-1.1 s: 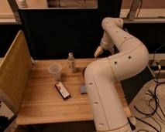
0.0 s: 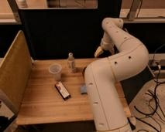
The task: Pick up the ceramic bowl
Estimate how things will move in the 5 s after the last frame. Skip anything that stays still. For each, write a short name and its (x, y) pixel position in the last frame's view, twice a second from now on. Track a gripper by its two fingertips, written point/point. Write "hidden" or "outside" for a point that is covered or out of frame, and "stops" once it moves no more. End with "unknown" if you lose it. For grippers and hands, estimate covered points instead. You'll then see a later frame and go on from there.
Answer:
reddish-brown ceramic bowl: (92, 73) (92, 73) (92, 73) (92, 73) (92, 73) (92, 73) hidden hidden hidden (90, 74) (89, 72)
robot's right gripper: (96, 59)/(111, 56) (96, 59)/(111, 56) (96, 59)/(111, 56) (97, 60)/(111, 59) (97, 65)/(112, 64) (97, 68)/(112, 66) (96, 69)/(110, 66) (97, 73)/(111, 71) (96, 76)/(108, 75) (99, 77)/(103, 77) (99, 73)/(100, 73)

